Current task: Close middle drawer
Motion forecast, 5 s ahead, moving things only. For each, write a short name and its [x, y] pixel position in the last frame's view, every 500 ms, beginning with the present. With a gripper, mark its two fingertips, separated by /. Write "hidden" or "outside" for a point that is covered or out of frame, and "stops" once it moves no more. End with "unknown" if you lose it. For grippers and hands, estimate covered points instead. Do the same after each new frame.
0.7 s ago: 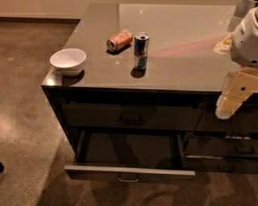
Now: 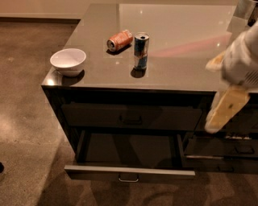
robot gripper: [207, 67]/[210, 130] [198, 90]/[199, 151] [188, 113]/[188, 172] [177, 137]/[177, 193] [168, 169]/[168, 204] [166, 180]/[164, 204] [155, 184]/[153, 204] [143, 189]/[141, 204] [136, 202]/[136, 204] [139, 200]/[139, 202] [143, 188]/[143, 191]

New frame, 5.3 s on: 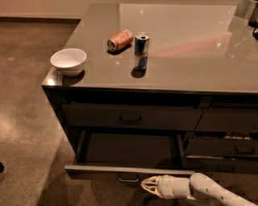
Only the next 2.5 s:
dark gray drawer with metal handle: [130, 156] [130, 151] [131, 148] [131, 142] [131, 140] [131, 139]
robot gripper: [141, 183]/[141, 185] [141, 176]/[141, 179] [139, 167]/[139, 169] [138, 161]/[138, 163] [139, 152]/[139, 155] [141, 148]/[141, 150]

